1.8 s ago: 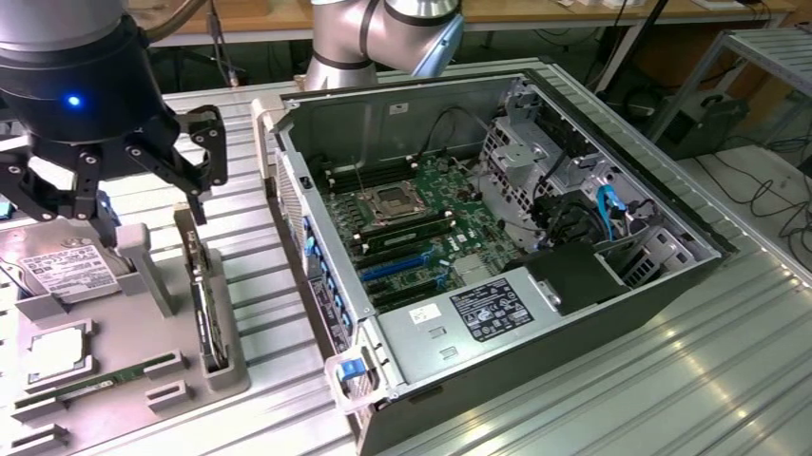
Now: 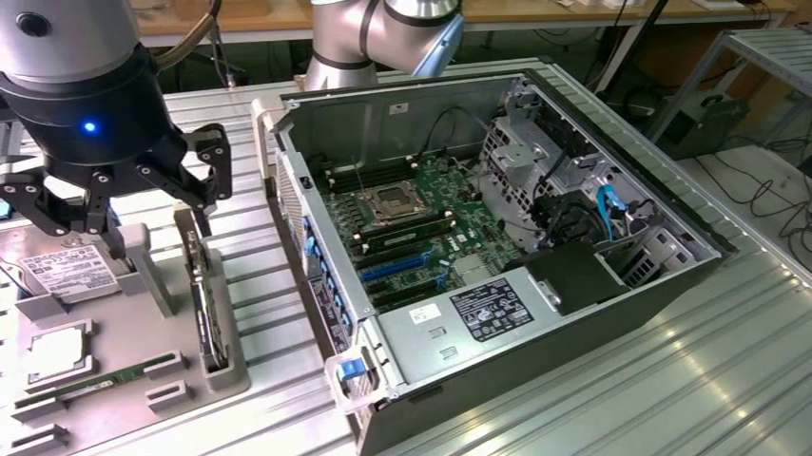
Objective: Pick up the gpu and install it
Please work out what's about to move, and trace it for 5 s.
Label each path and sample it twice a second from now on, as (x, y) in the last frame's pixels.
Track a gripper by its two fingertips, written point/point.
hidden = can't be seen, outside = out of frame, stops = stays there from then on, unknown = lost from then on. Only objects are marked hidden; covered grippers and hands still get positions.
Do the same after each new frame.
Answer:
gripper: (203, 232)/(126, 252) (206, 235)/(130, 255) (208, 240)/(134, 260) (210, 245)/(136, 265) (211, 248)/(138, 268) (212, 250)/(139, 270) (212, 252)/(140, 271) (213, 255)/(142, 274) (214, 259)/(144, 278) (216, 264)/(147, 283) (217, 268)/(149, 287)

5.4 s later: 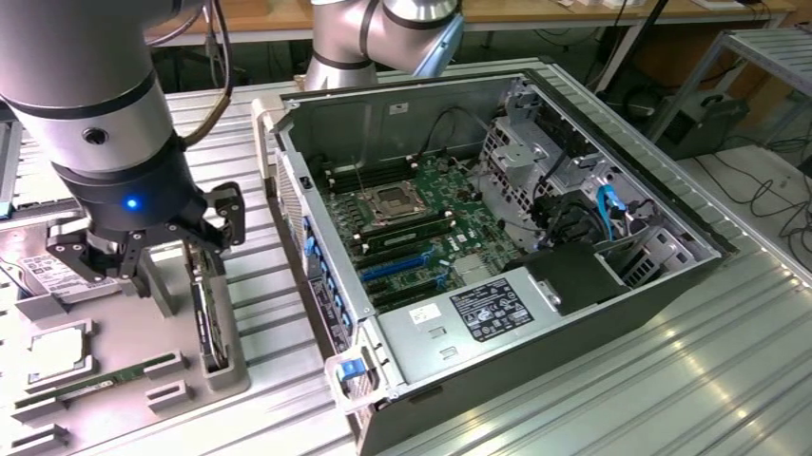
gripper: (218, 271)/(151, 290) (220, 275)/(154, 294) (222, 279)/(156, 298) (223, 282)/(158, 302) (225, 285)/(161, 305) (225, 290)/(162, 309) (226, 296)/(164, 312) (228, 300)/(167, 315) (230, 305)/(169, 320) (228, 308)/(175, 321) (223, 310)/(185, 320)

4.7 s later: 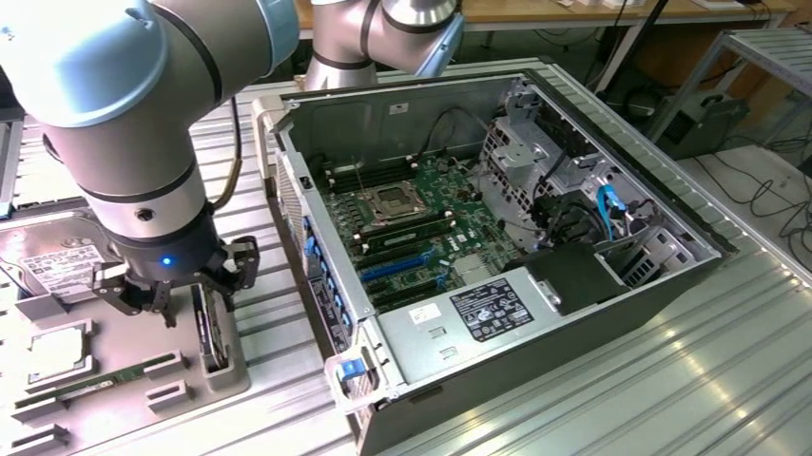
gripper: (229, 308)/(177, 321) (223, 311)/(185, 320) (224, 312)/(186, 322) (221, 313)/(188, 321) (214, 315)/(196, 320) (214, 315)/(197, 319) (212, 311)/(195, 315) stops

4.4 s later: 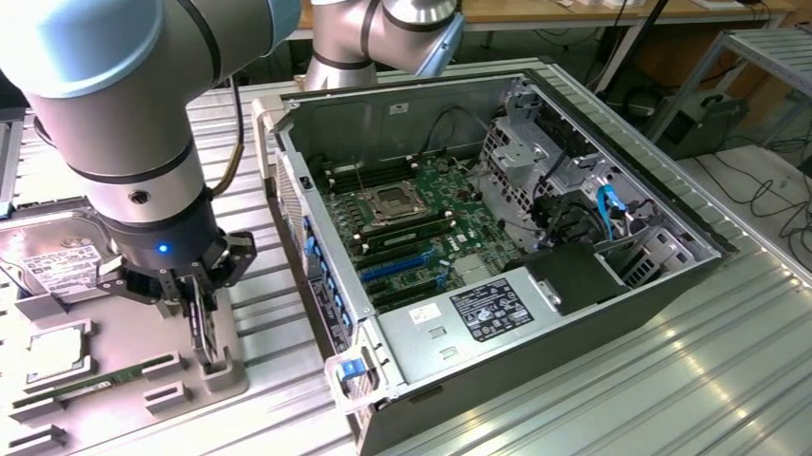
graphics card: (200, 294) (200, 293) (199, 291) (198, 290) (197, 289) (196, 287) (195, 285) (194, 283) (192, 280) (192, 277) (188, 272)
gripper: (211, 306)/(193, 311) (211, 305)/(193, 310) (210, 303)/(192, 307) (210, 301)/(192, 305) (209, 298)/(191, 302) (208, 295)/(189, 299) (207, 292)/(188, 296) (206, 289)/(187, 293) (205, 285)/(186, 290) (204, 282)/(184, 286) (202, 275)/(182, 280)

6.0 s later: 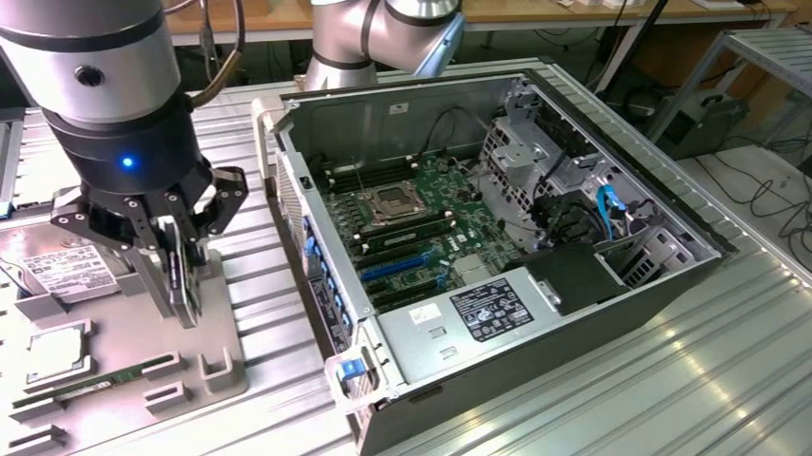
graphics card: (183, 261) (180, 256) (177, 249) (174, 242) (170, 235) (167, 227) (164, 219) (158, 208) (153, 198) (146, 184) (141, 172)
gripper: (196, 261)/(175, 265) (193, 253)/(172, 258) (190, 245)/(168, 249) (187, 236)/(164, 241) (184, 228)/(161, 233) (182, 221)/(158, 225) (179, 212)/(154, 216) (174, 200)/(149, 204) (171, 190)/(145, 194) (166, 176)/(139, 180) (161, 161)/(132, 165)

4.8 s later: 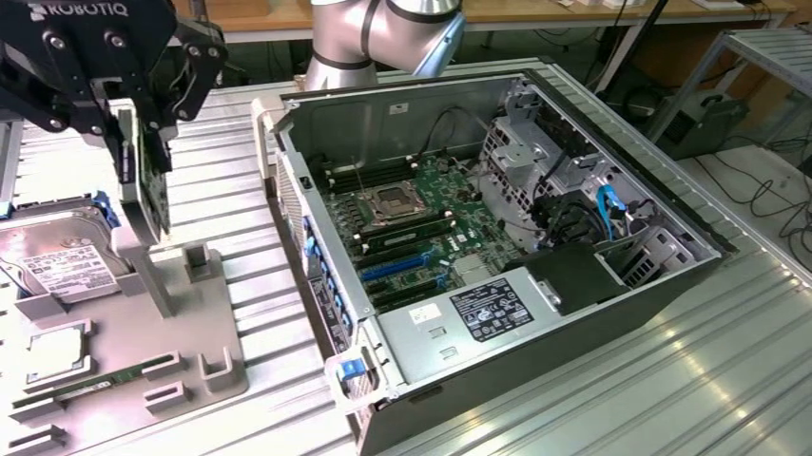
graphics card: (142, 175) (140, 168) (140, 164) (149, 161) (162, 160) (171, 157) (182, 155) (195, 153) (209, 150) (223, 148) (231, 147)
gripper: (163, 167)/(135, 170) (159, 158)/(131, 161) (159, 158)/(131, 161) (169, 156)/(140, 160) (182, 155)/(155, 159) (190, 155)/(162, 159) (196, 155)/(169, 158) (209, 153)/(182, 156) (224, 151)/(199, 154) (237, 149)/(212, 153) (249, 148)/(225, 151)

